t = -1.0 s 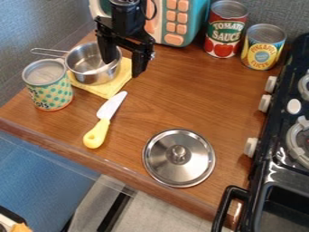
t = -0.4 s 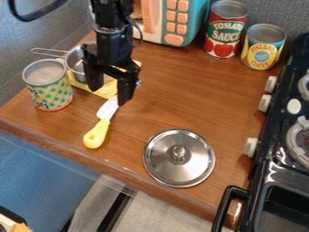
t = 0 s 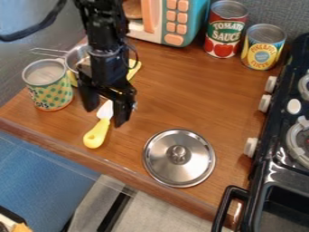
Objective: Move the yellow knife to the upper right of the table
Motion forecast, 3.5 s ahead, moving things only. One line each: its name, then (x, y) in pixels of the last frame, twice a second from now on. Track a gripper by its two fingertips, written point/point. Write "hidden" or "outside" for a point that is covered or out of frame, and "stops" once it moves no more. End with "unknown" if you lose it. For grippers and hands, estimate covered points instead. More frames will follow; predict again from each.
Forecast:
yellow-handled toy knife: (104, 120) (105, 117) (105, 113) (105, 110) (151, 92) (196, 83) (205, 85) (205, 87)
black robot gripper: (90, 111)/(118, 127) (91, 116)/(117, 129) (92, 121)/(116, 131) (93, 126)/(115, 132) (139, 110)/(161, 115) (182, 100)/(204, 106) (191, 101)/(211, 108) (186, 92)/(220, 102)

